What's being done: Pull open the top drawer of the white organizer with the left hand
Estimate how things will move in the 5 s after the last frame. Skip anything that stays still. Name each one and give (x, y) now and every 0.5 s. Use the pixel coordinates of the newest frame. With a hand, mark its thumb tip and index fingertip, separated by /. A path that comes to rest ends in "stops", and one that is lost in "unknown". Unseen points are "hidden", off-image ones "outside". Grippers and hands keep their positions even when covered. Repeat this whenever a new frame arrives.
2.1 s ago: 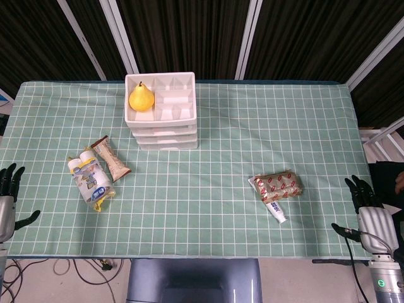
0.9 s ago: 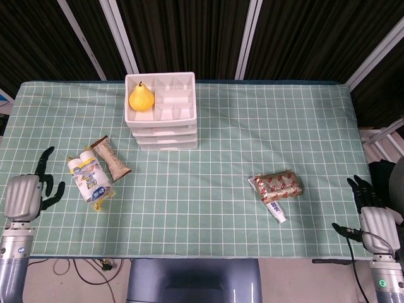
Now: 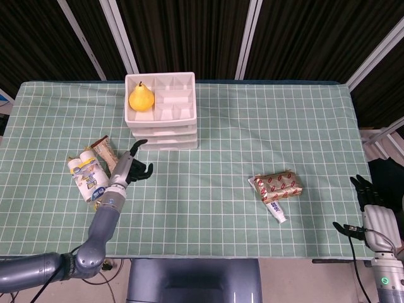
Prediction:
clear plastic drawer: (162, 110) (162, 110) (162, 110) (162, 110) (163, 110) (164, 111) (165, 116) stops
left robot hand: (151, 164)/(147, 140) (167, 157)/(161, 134) (175, 154)/(171, 134) (177, 150)/(172, 131) (179, 150)/(174, 131) (181, 151)/(176, 132) (181, 154)/(178, 136) (180, 159)/(180, 143) (175, 157)/(178, 140) (166, 151)/(170, 133) (157, 148)/(160, 133)

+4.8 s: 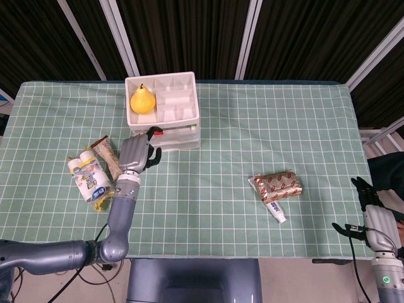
white drawer organizer: (164, 112) (164, 112) (165, 113) (165, 114) (170, 116) (174, 117) (180, 119) stops
clear plastic drawer: (165, 119) (165, 119) (168, 126) (170, 134) (175, 140) (179, 144) (184, 149) (185, 152) stops
yellow pear: (143, 101) (143, 101) (144, 104) (144, 105) (149, 107) (153, 109) (158, 110) stops
red bottle cap: (158, 132) (158, 132) (162, 140) (164, 148) (170, 154) (174, 158) (178, 163) (178, 166) stops
green and white glue stick: (193, 122) (193, 122) (195, 128) (198, 134) (204, 140) (208, 145) (213, 151) (214, 155) stops
small white-capped jar: hidden hidden hidden hidden (157, 137) (160, 140) (165, 144) (167, 146) (167, 146) hidden hidden
left robot hand: (159, 148)/(162, 131) (155, 149)/(156, 134) (159, 154)/(161, 143) (162, 162)/(165, 153) (167, 168)/(171, 159) (170, 172)/(174, 163) (174, 178)/(178, 168) (177, 187)/(180, 167) (179, 195)/(182, 163) (176, 180)/(183, 152) (176, 160)/(187, 141)

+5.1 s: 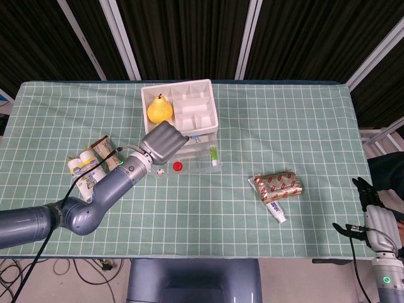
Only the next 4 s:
red bottle cap: (177, 166) (177, 166) (177, 166) (180, 168) (182, 166) (183, 162) (159, 180) (150, 208) (153, 212)
left robot hand: (177, 157)/(188, 140) (175, 163)/(191, 149) (175, 165)/(189, 156) (177, 170)/(187, 163) (178, 168)/(188, 161) (180, 163)/(195, 149) (155, 182)/(170, 167) (146, 210)/(161, 197) (150, 214)/(165, 201)

